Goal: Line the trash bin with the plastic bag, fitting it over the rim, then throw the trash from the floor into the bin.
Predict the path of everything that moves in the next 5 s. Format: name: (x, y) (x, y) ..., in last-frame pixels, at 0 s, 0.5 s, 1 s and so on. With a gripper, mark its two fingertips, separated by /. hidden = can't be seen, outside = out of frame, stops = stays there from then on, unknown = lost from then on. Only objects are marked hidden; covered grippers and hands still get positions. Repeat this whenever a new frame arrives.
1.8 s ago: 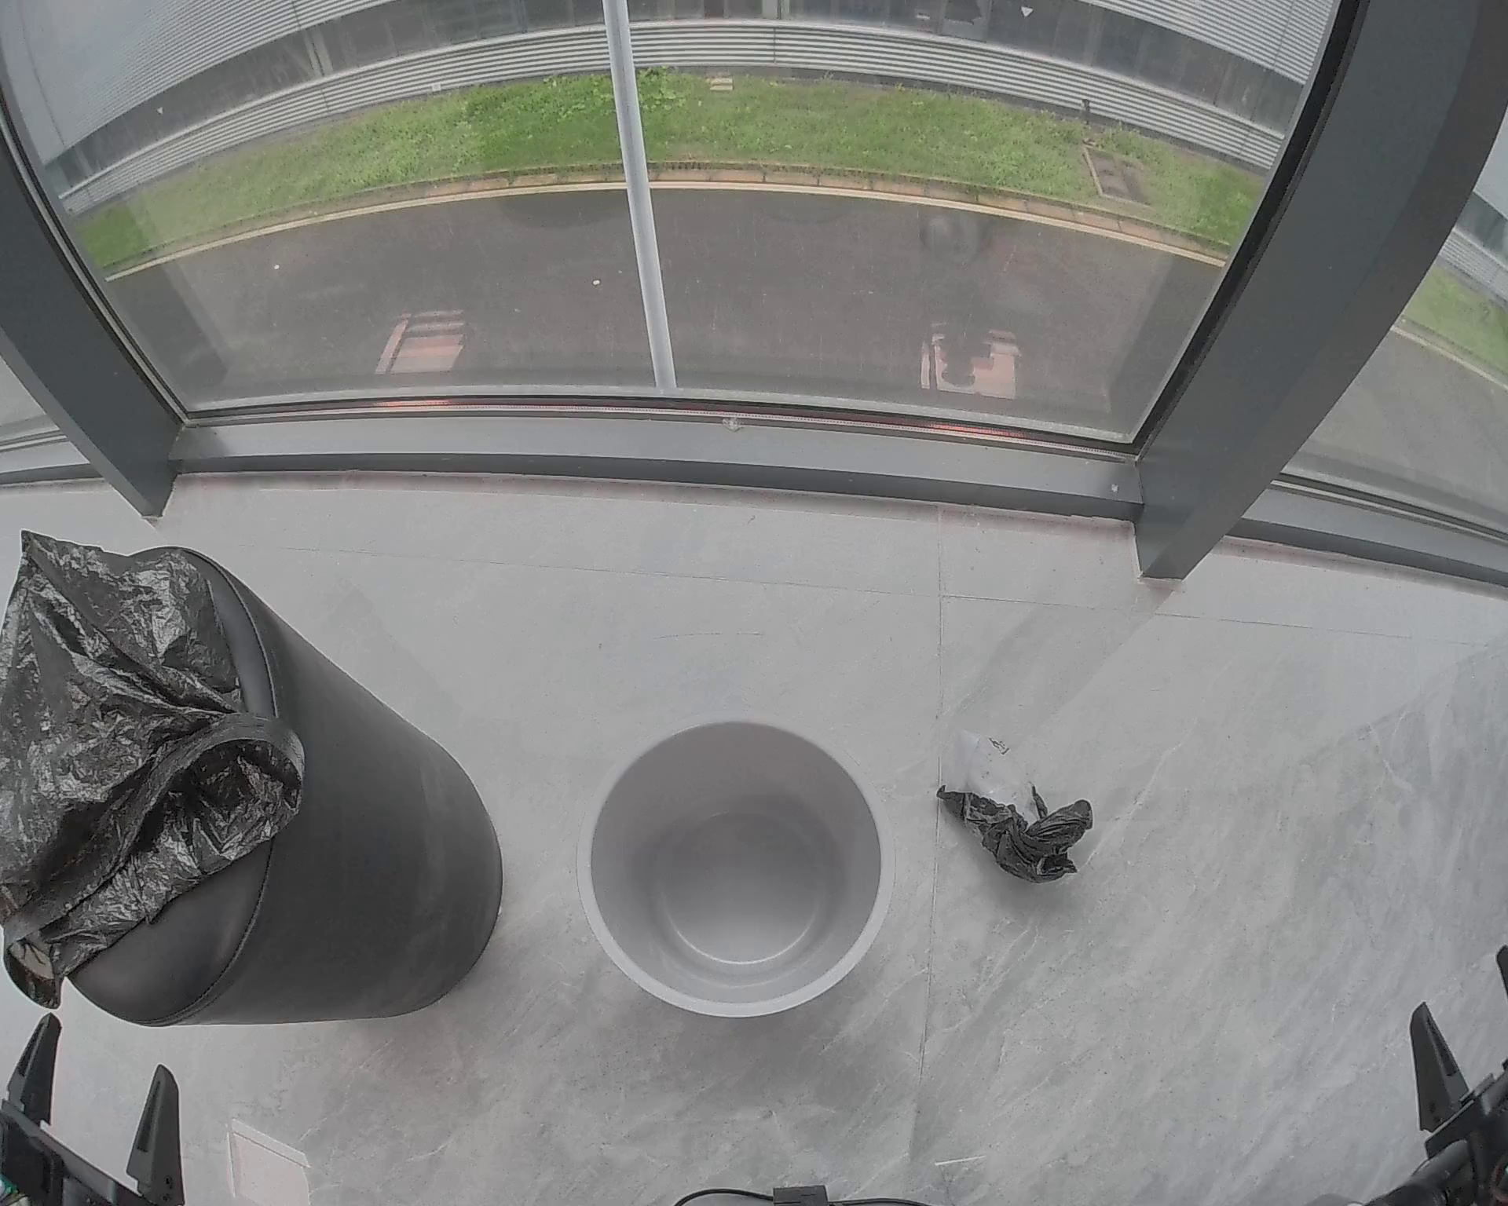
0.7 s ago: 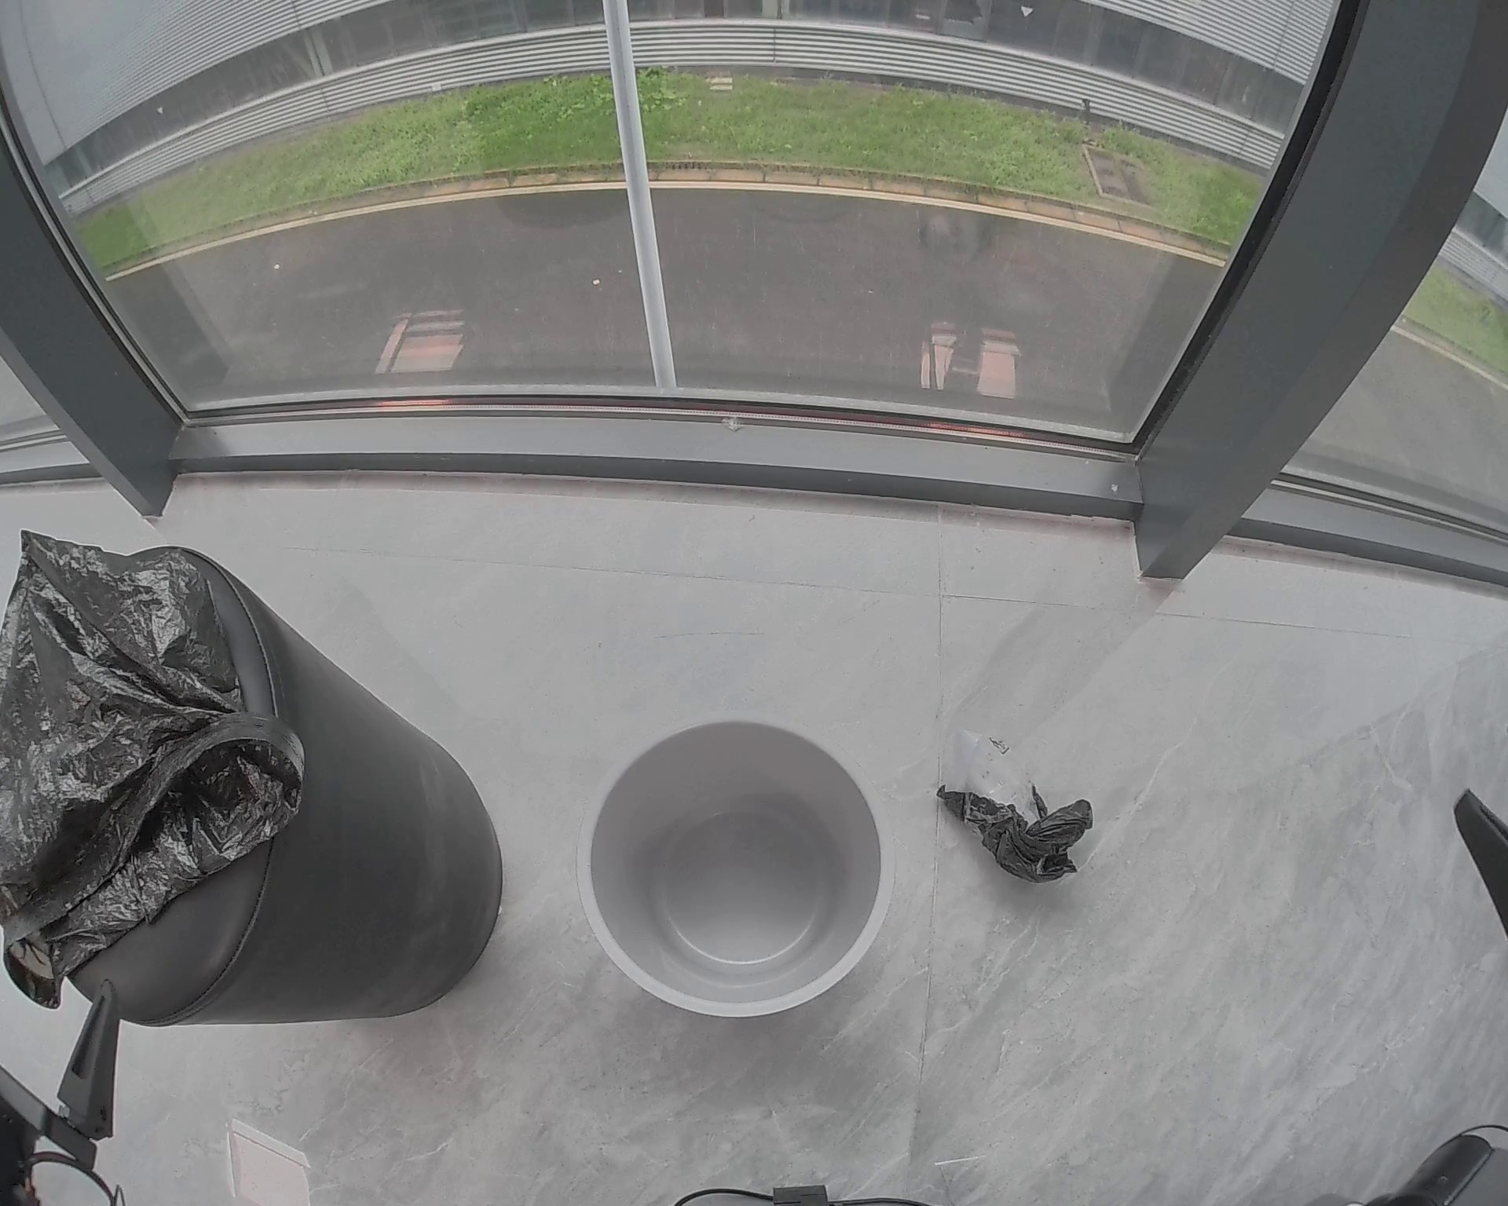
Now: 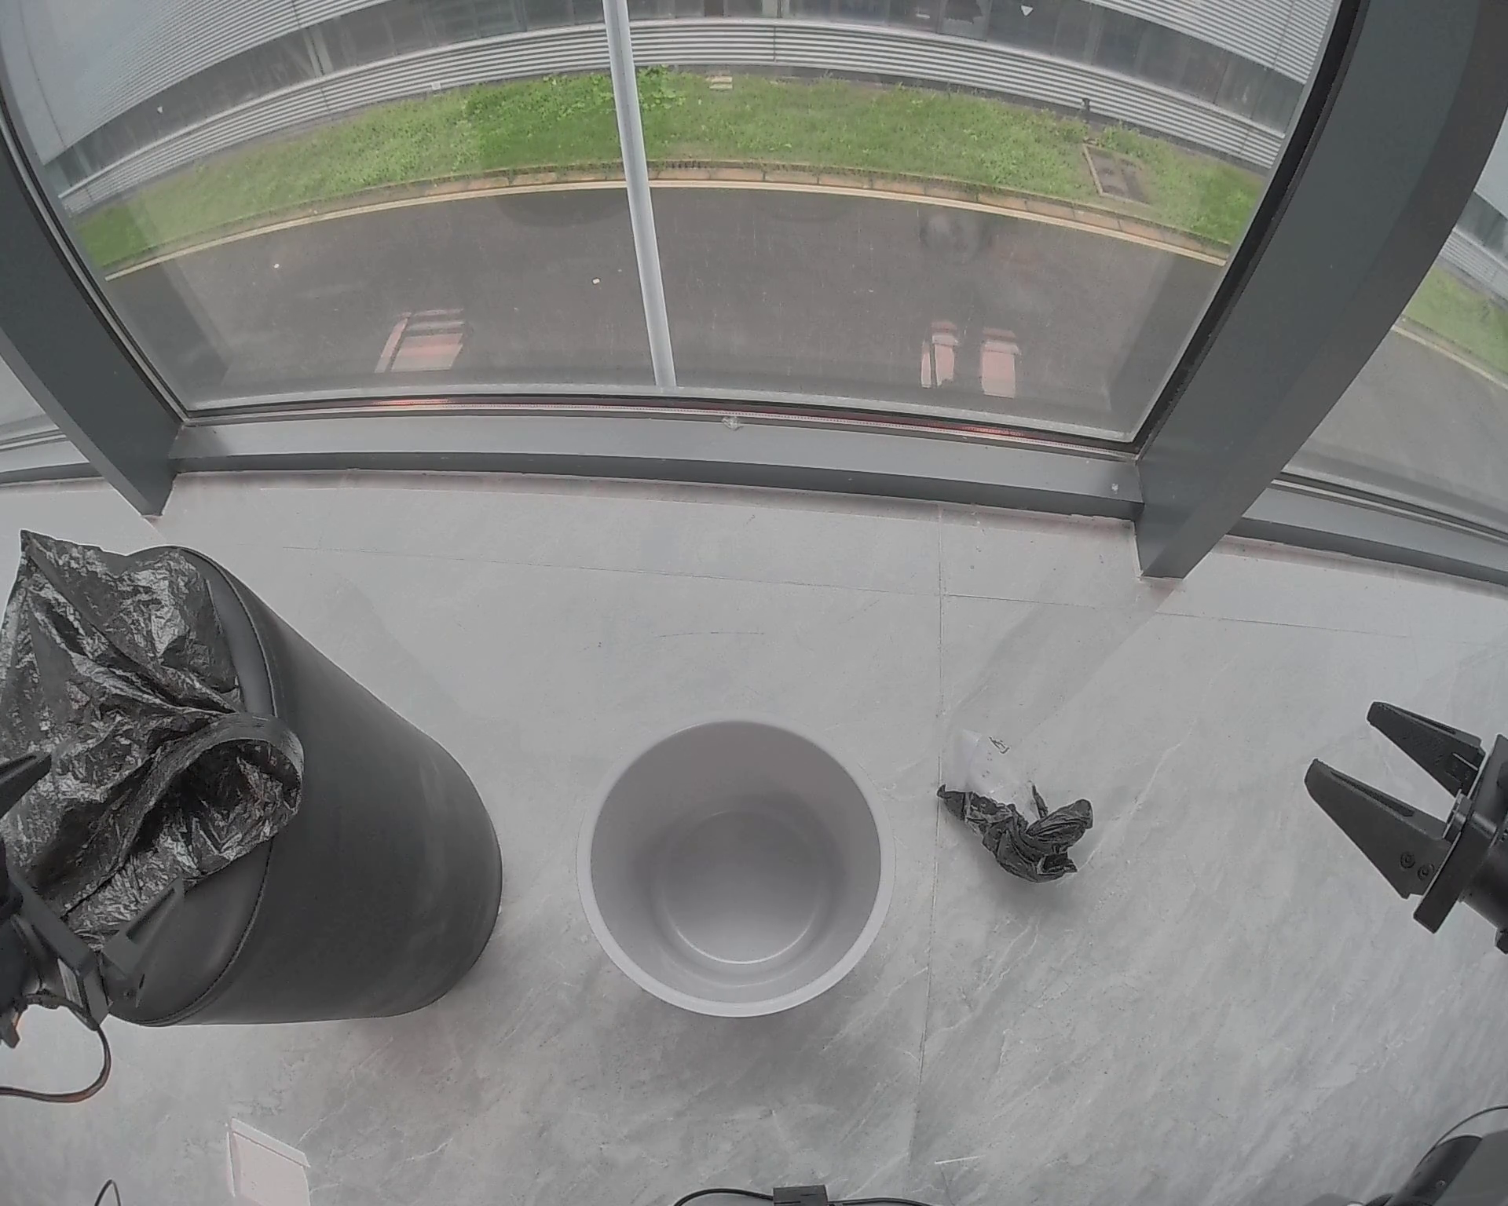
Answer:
black plastic bag: (127, 749) (127, 749) (126, 748) (125, 747) (109, 748) (100, 742) (103, 730) (164, 669) (256, 597) (341, 554) (419, 495)
robot's left gripper: (57, 765)/(181, 884) (110, 705)/(228, 809) (138, 680)/(253, 776) (131, 627)/(245, 712) (178, 672)/(184, 676) (166, 598)/(171, 598) (116, 526)/(117, 520) (167, 474)/(166, 465) (282, 327)/(282, 317) (440, 249)/(442, 238) (501, 227)/(505, 215)
robot's right gripper: (1321, 768)/(1377, 712) (1315, 770)/(1372, 714) (1318, 766)/(1372, 716) (1317, 766)/(1372, 717) (1319, 769)/(1372, 718) (1286, 809)/(1347, 756) (1296, 739)/(1342, 716) (1107, 681)/(1198, 681) (884, 722)/(1021, 694) (703, 778)/(861, 729) (613, 893)/(774, 821)

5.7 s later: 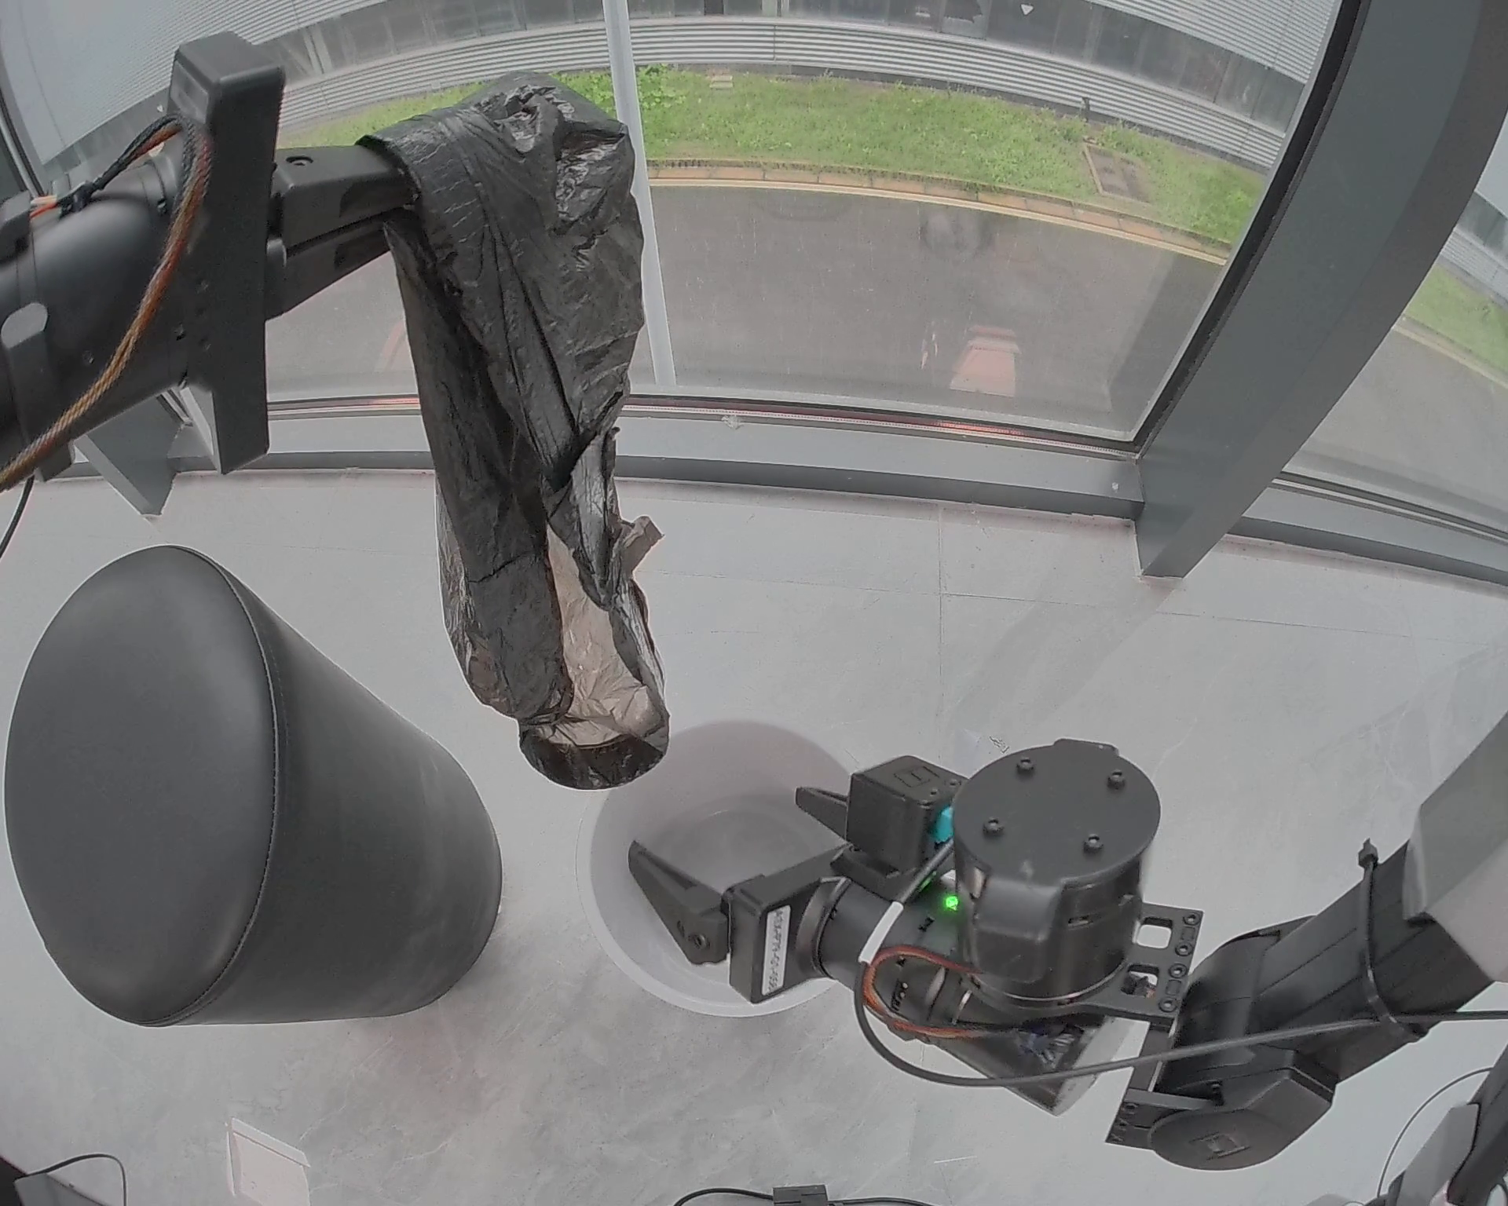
black plastic bag: (528, 412) (517, 428) (506, 444) (495, 459) (571, 648) (648, 836) (704, 872) (760, 895) (785, 906) (755, 893) (696, 862)
robot's left gripper: (497, 188)/(500, 176) (450, 172)/(453, 159) (430, 155)/(432, 141) (423, 206)/(425, 193) (399, 541)/(400, 532) (401, 658)/(399, 651) (438, 634)/(436, 627) (519, 679)/(517, 672) (593, 722)/(592, 716) (593, 722)/(592, 716) (533, 708)/(532, 703)
robot's right gripper: (640, 850)/(799, 798) (607, 771)/(764, 736) (664, 751)/(708, 741) (701, 813)/(707, 811) (828, 989)/(832, 985) (897, 986)/(900, 982) (959, 1014)/(961, 1011) (1083, 1137)/(1084, 1132) (1064, 1112)/(1066, 1108) (962, 1054)/(964, 1051) (868, 993)/(871, 990)

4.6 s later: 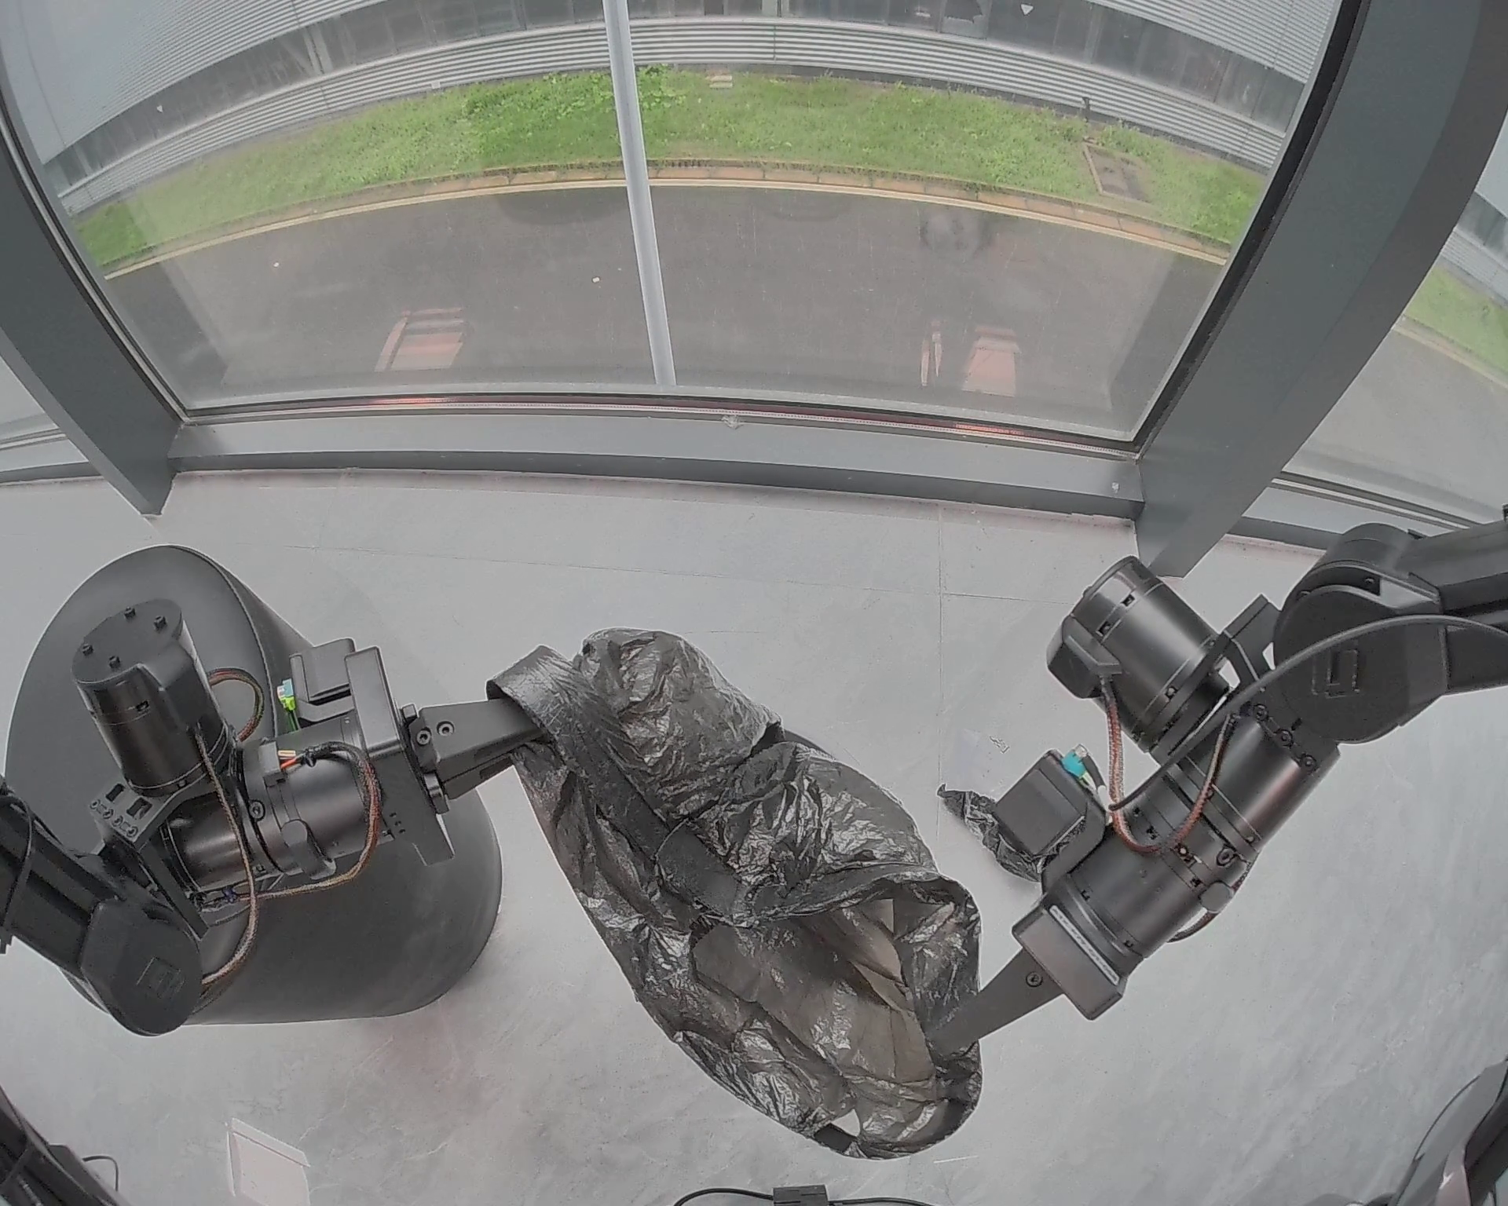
black plastic bag: (749, 890) (683, 855) (672, 837) (672, 839) (680, 844) (691, 853) (704, 855) (708, 854) (700, 852) (688, 847) (680, 847)
robot's left gripper: (578, 721)/(578, 715) (525, 695)/(524, 690) (497, 704)/(496, 699) (508, 738)/(507, 733) (543, 786)/(543, 782) (529, 790)/(530, 786) (517, 774)/(521, 773) (538, 854)/(543, 855) (533, 870)/(538, 872) (518, 855)/(523, 856) (509, 844)/(513, 845)
robot's right gripper: (945, 1046)/(947, 1043) (844, 973)/(847, 971) (804, 946)/(807, 944) (829, 957)/(832, 956) (836, 934)/(839, 932) (838, 924)/(841, 923) (838, 917)/(841, 916) (836, 857)/(839, 855) (813, 894)/(816, 892) (781, 876)/(784, 874) (793, 862)/(796, 861)

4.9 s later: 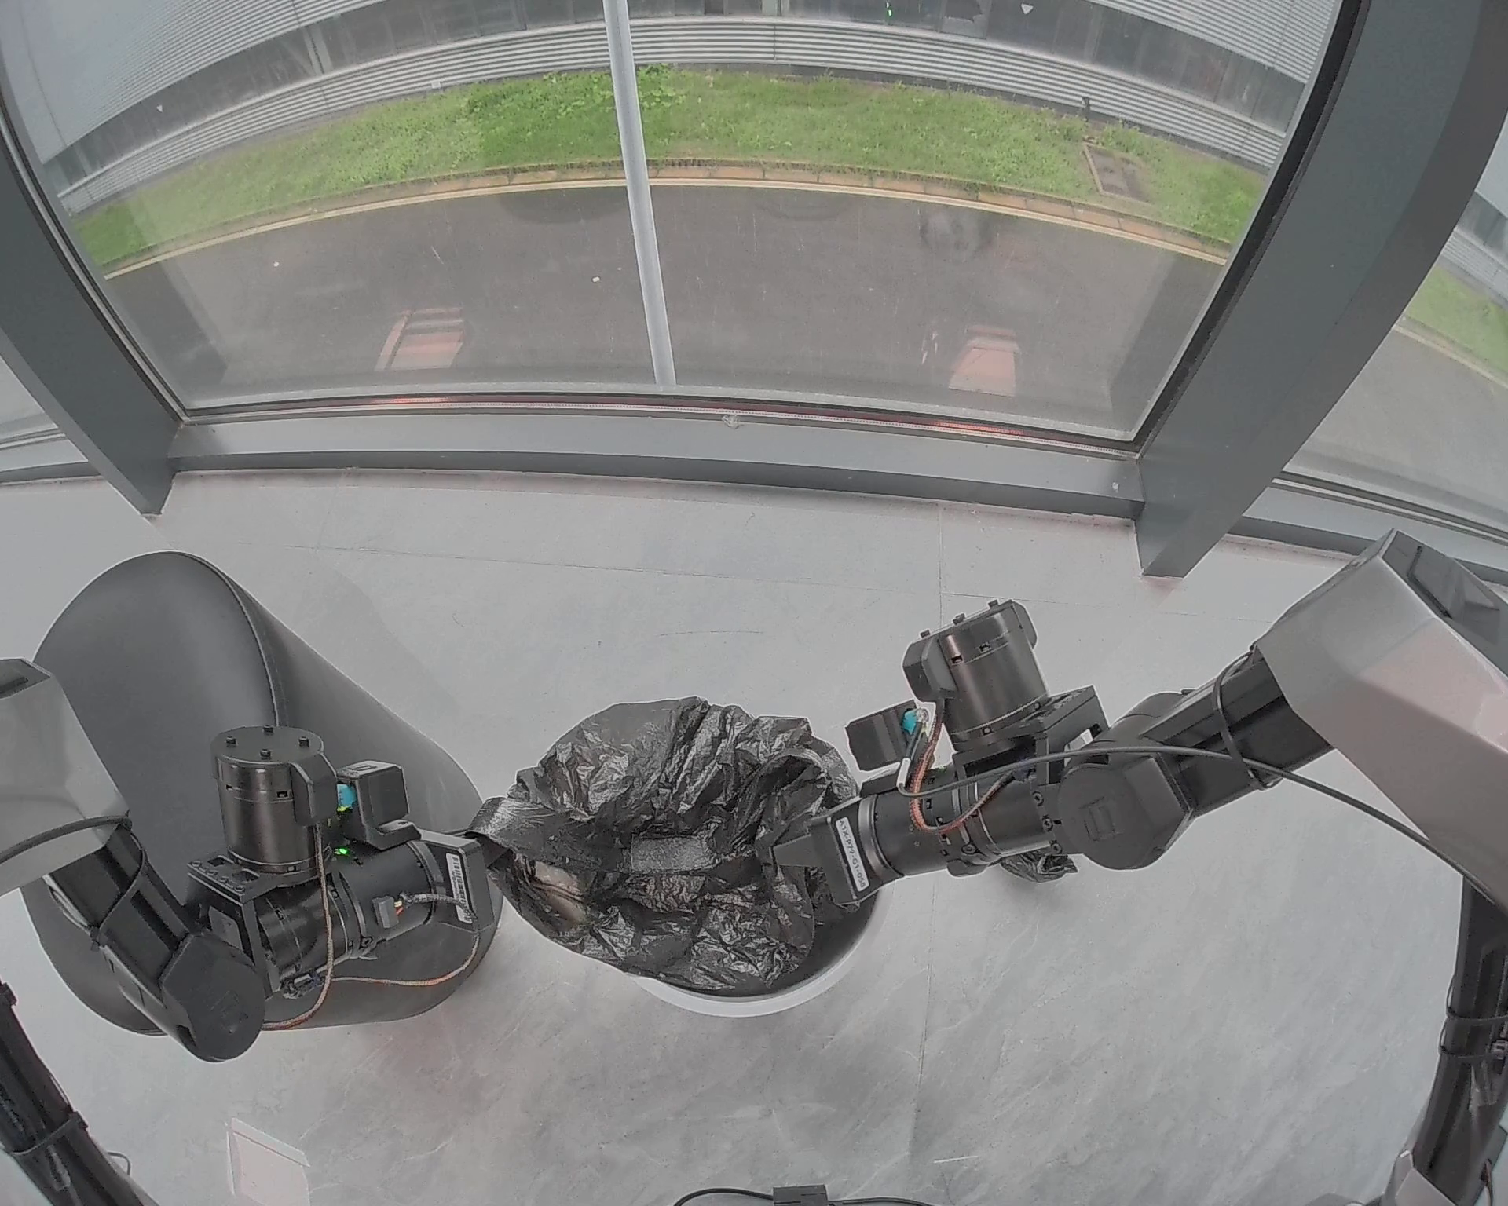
black plastic bag: (676, 841) (696, 871) (713, 896) (717, 899) (716, 886) (706, 878) (700, 874) (700, 874) (700, 875) stops
robot's left gripper: (508, 846)/(513, 846) (525, 891)/(530, 892) (534, 913)/(538, 913) (541, 920)/(545, 921) (561, 884)/(565, 885) (549, 833)/(553, 833) (547, 820)/(551, 820) (548, 824)/(552, 824) (549, 830)/(553, 830) stops
robot's right gripper: (782, 856)/(785, 854) (838, 925)/(841, 923) (864, 967)/(867, 965) (897, 981)/(918, 963) (910, 940)/(987, 882) (769, 907)/(881, 814) (703, 955)/(796, 845) (719, 945)/(810, 845) (681, 867)/(788, 787) (695, 867)/(797, 801) (701, 879)/(799, 819)

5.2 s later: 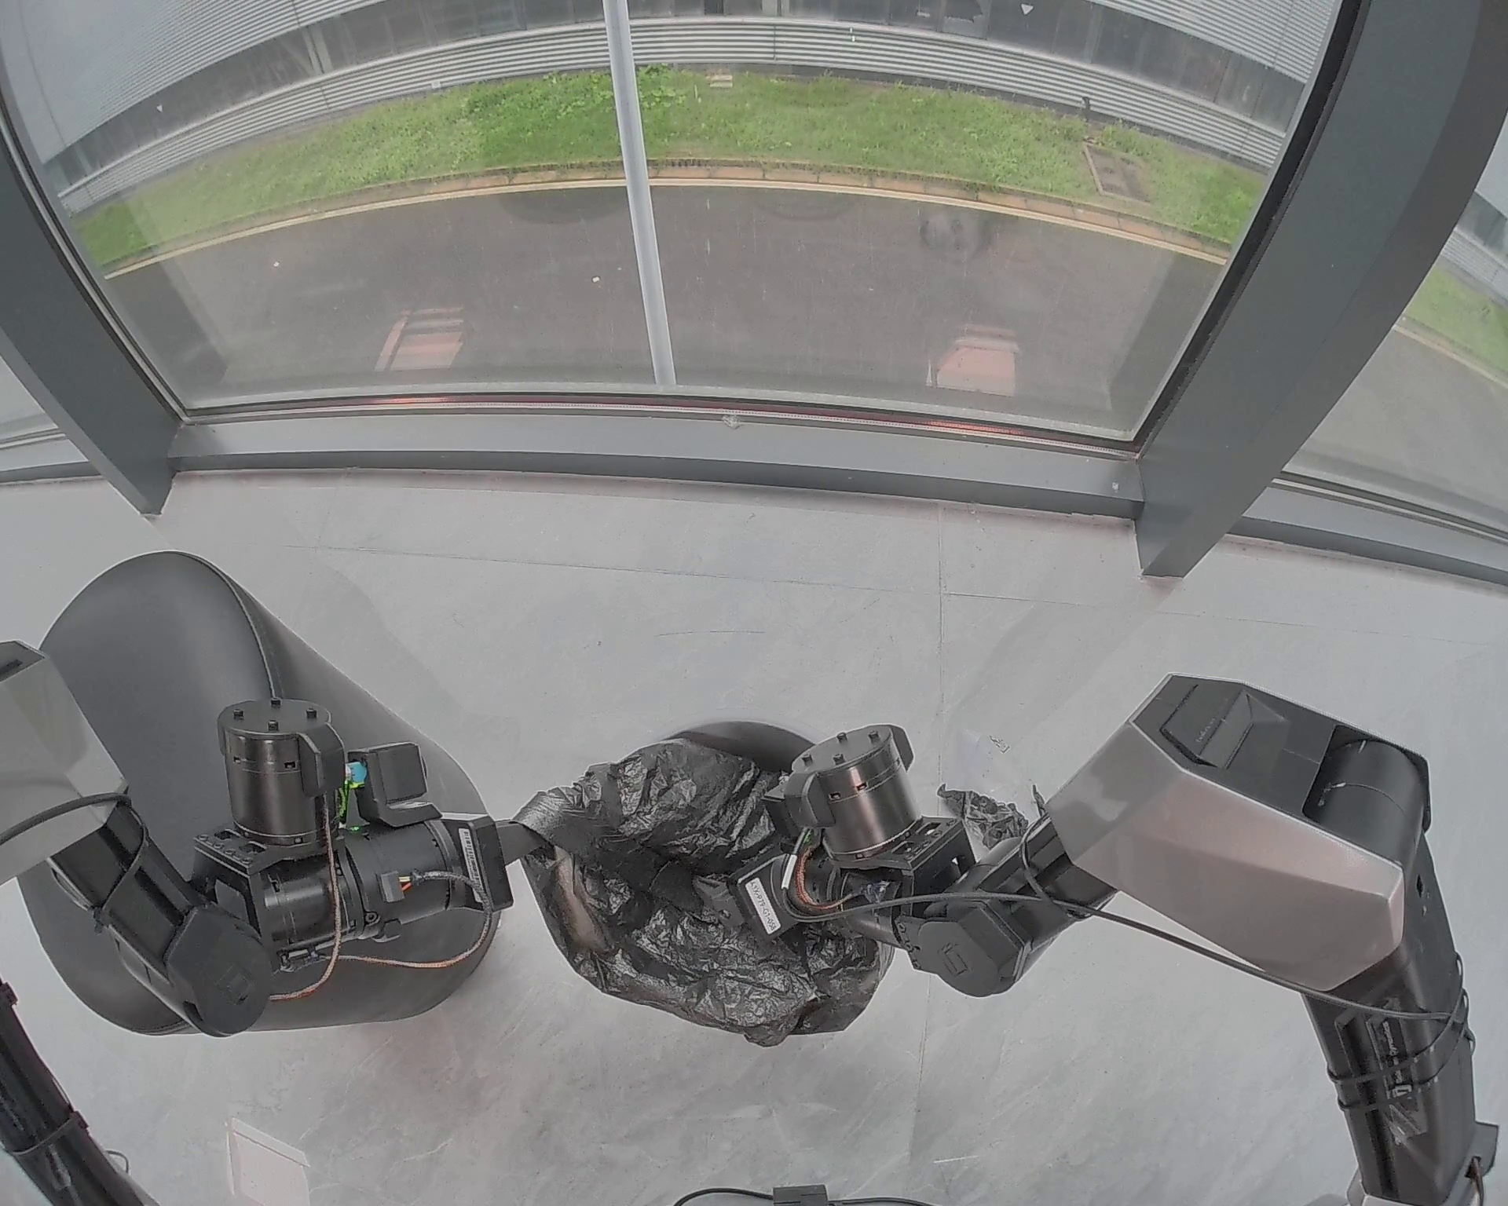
black plastic bag: (707, 888) (706, 884) (705, 881) (705, 881) (705, 881) (705, 881) (703, 879) (701, 875) (707, 865) (717, 849) (723, 846)
black cylindrical leather stool: (250, 803) (250, 803) (250, 803) (250, 803) (250, 803) (250, 803) (250, 803) (250, 803) (249, 798) (238, 784) (231, 777)
robot's left gripper: (554, 838)/(558, 838) (553, 838)/(557, 838) (547, 824)/(551, 824) (542, 826)/(546, 826) (542, 826)/(546, 826) (545, 826)/(549, 826) (544, 830)/(548, 830) (547, 839)/(550, 840) (561, 811)/(564, 811) (543, 773)/(546, 771) (567, 804)/(570, 803)
robot's right gripper: (705, 880)/(802, 821) (700, 853)/(803, 797) (719, 914)/(830, 825) (690, 961)/(787, 861) (701, 932)/(794, 843) (711, 938)/(798, 855) (759, 892)/(763, 888) (800, 791)/(805, 788) (838, 742)/(843, 739) (864, 707)/(869, 704) (871, 709)/(877, 706)

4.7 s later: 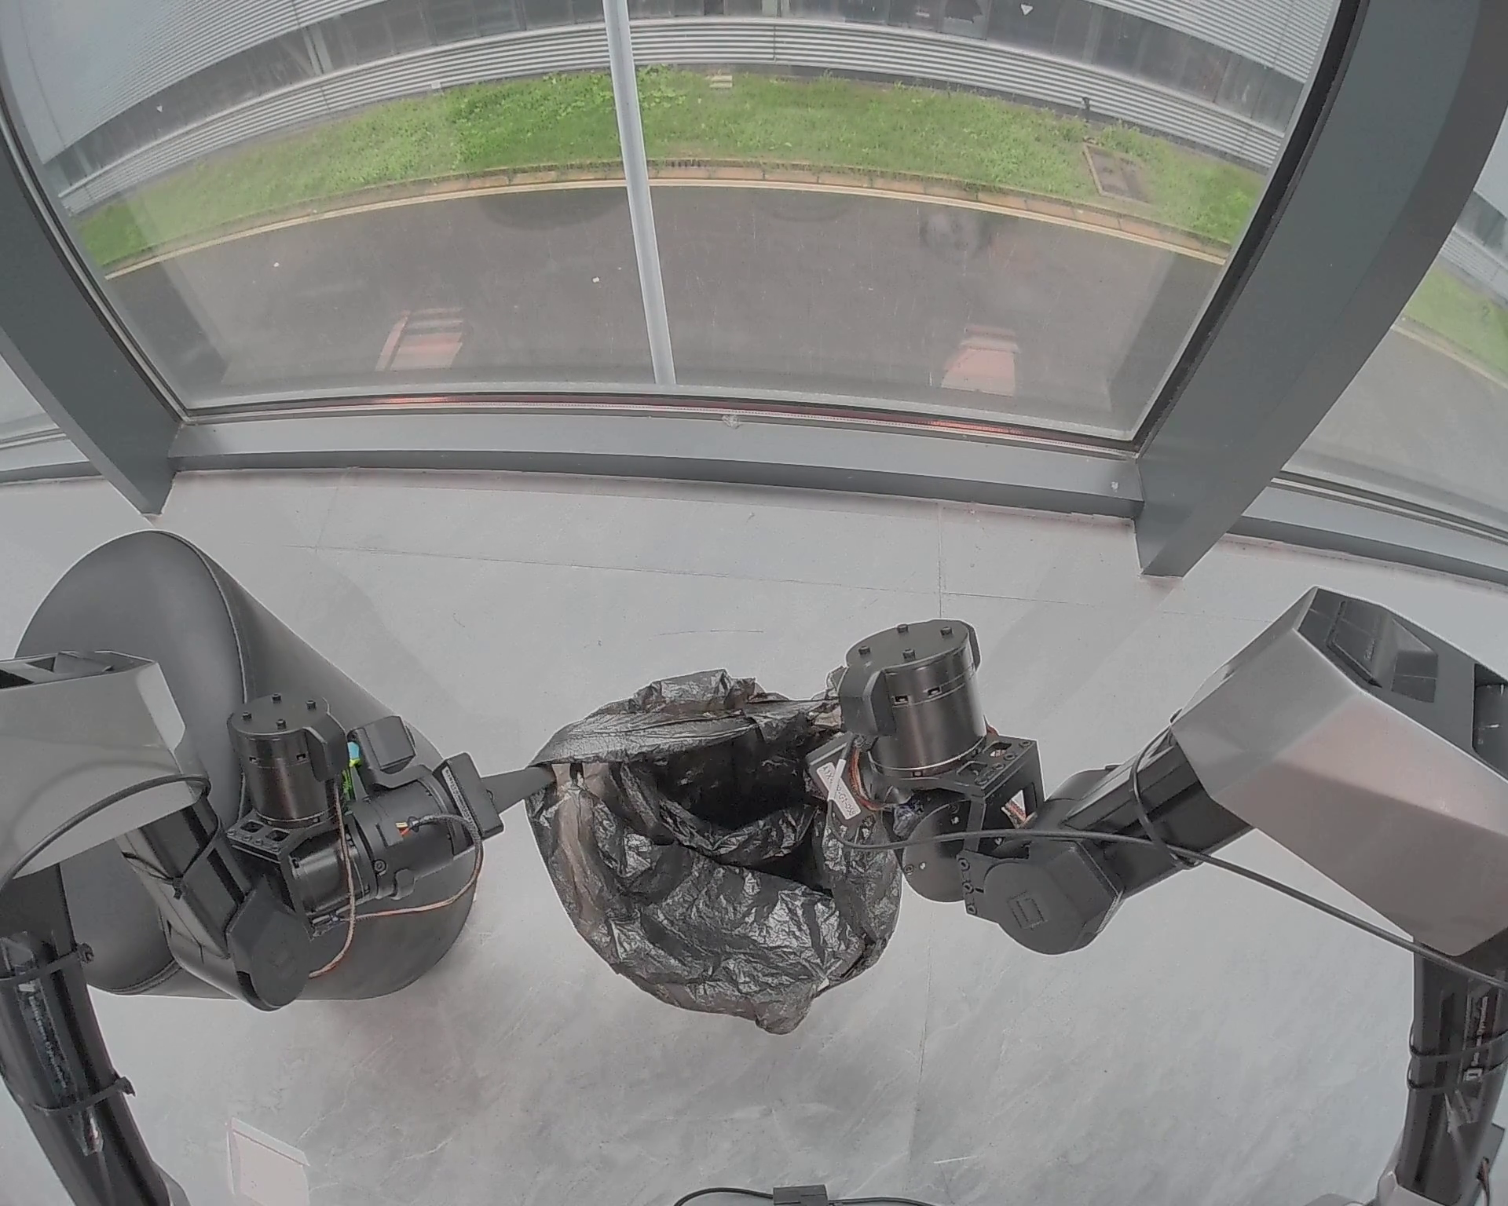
black plastic bag: (719, 843) (726, 848) (733, 836) (735, 832) stops
gray round trash bin: (735, 862) (735, 862) (735, 855) (735, 846) stops
robot's left gripper: (549, 787)/(552, 785) (554, 811)/(558, 810) (573, 761)/(577, 761) (588, 756)/(592, 755) (591, 769)/(595, 769) (591, 770)/(595, 771) (541, 758)/(642, 763) (542, 754)/(641, 756) (535, 734)/(632, 729) (521, 722)/(616, 711) (517, 748)/(610, 737)
robot's right gripper: (871, 707)/(876, 704) (871, 707)/(876, 704) (879, 696)/(884, 693) (878, 696)/(883, 694) (889, 685)/(894, 683) (894, 683)/(899, 681) (892, 677)/(898, 675) (894, 663)/(899, 661) (892, 673)/(896, 672) stops

